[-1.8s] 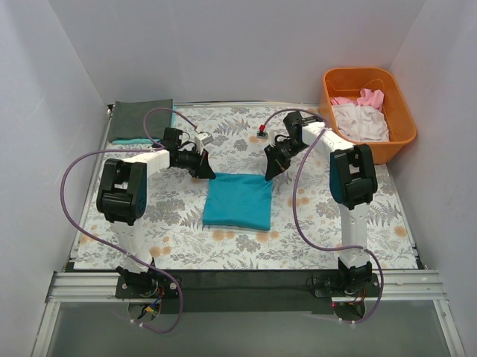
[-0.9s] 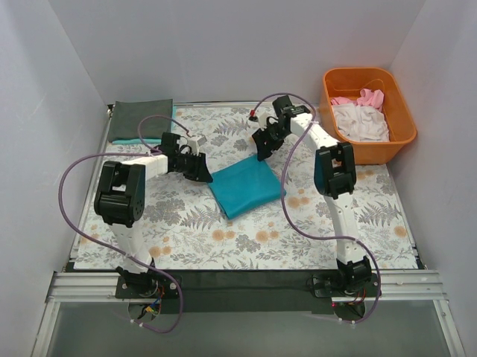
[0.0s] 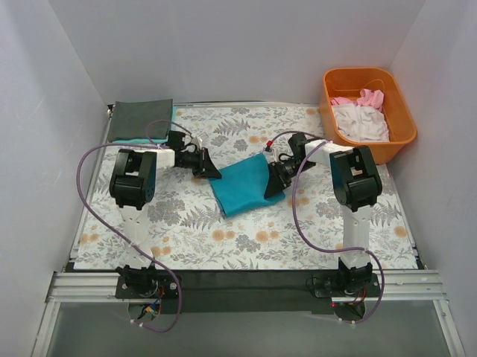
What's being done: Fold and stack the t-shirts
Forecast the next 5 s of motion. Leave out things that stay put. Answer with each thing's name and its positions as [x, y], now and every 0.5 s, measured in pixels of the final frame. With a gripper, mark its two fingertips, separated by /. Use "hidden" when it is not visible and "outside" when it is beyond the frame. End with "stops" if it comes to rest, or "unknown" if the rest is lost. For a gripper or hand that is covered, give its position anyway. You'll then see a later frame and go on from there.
folded teal t-shirt: [246, 186] [243, 176] [244, 176] [242, 177] [241, 178] [239, 179] stops
robot's left gripper: [221, 177]/[222, 176] [222, 169]/[223, 168] [240, 188]/[241, 186] [225, 196]/[226, 194] [232, 193]/[233, 192] [225, 207]/[227, 205] [241, 191]/[243, 189] [236, 197]/[238, 194] [176, 148]/[185, 141] [148, 167]/[158, 153] [151, 179]/[162, 164]
robot's right gripper: [264, 196]/[265, 195] [257, 182]/[259, 180] [247, 181]/[250, 181] [252, 196]/[254, 196] [254, 189]/[256, 188] [256, 200]/[258, 200] [247, 167]/[249, 166] [247, 164]/[250, 164] [233, 139]/[244, 132] [197, 171]/[207, 163] [202, 172]/[209, 165]

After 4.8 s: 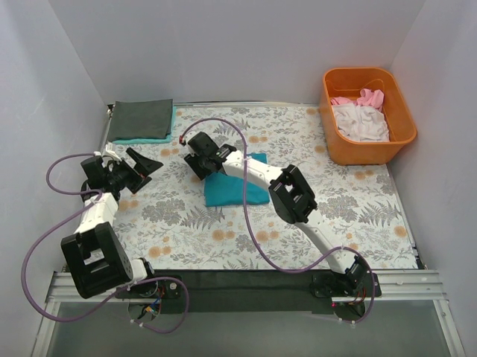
folded teal t-shirt: [236, 180] [238, 180] [243, 181] [249, 180] [248, 178] [248, 177] [248, 176] [227, 159] [206, 143] [187, 127] [180, 117]
robot's left gripper: [151, 178]/[162, 163] [156, 177]/[167, 163] [188, 188]/[198, 176] [213, 179]/[222, 169] [225, 169]/[234, 160] [230, 165]/[237, 158] [231, 165]/[237, 158] [230, 157]/[232, 155] [194, 136]/[197, 136] [174, 110]/[177, 110] [164, 95]/[167, 94]
robot's right gripper: [201, 173]/[209, 166] [207, 165]/[208, 165] [217, 166]/[218, 166] [221, 164]/[222, 164] [223, 156]/[224, 156] [226, 153]/[227, 153] [228, 150]/[229, 150] [232, 141]/[248, 143] [261, 127]/[279, 127] [262, 135]/[280, 135] [262, 136]/[279, 135]

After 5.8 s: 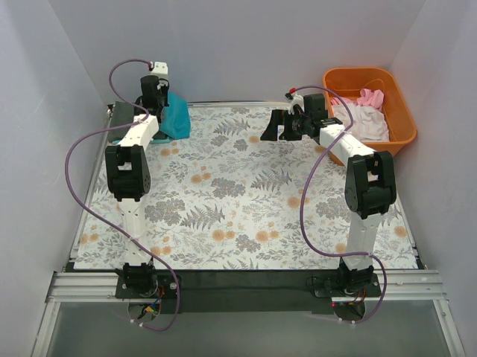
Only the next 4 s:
folded teal t-shirt: [171, 117] [168, 113] [161, 109] [157, 111] [152, 113] [146, 113] [143, 114] stops
robot's left gripper: [157, 94]/[160, 94] [155, 89]/[157, 90] [143, 86]/[146, 86] [135, 90]/[138, 91] [130, 100]/[132, 100] [122, 100]/[125, 101] [119, 103]/[128, 104] [94, 93]/[110, 94] [116, 105]/[140, 102]
robot's right gripper: [262, 137]/[279, 137] [261, 138]/[278, 138] [261, 139]/[278, 139] [261, 142]/[278, 142] [259, 146]/[276, 146] [257, 148]/[274, 148] [256, 149]/[273, 149] [258, 150]/[274, 148] [281, 147]/[302, 137]

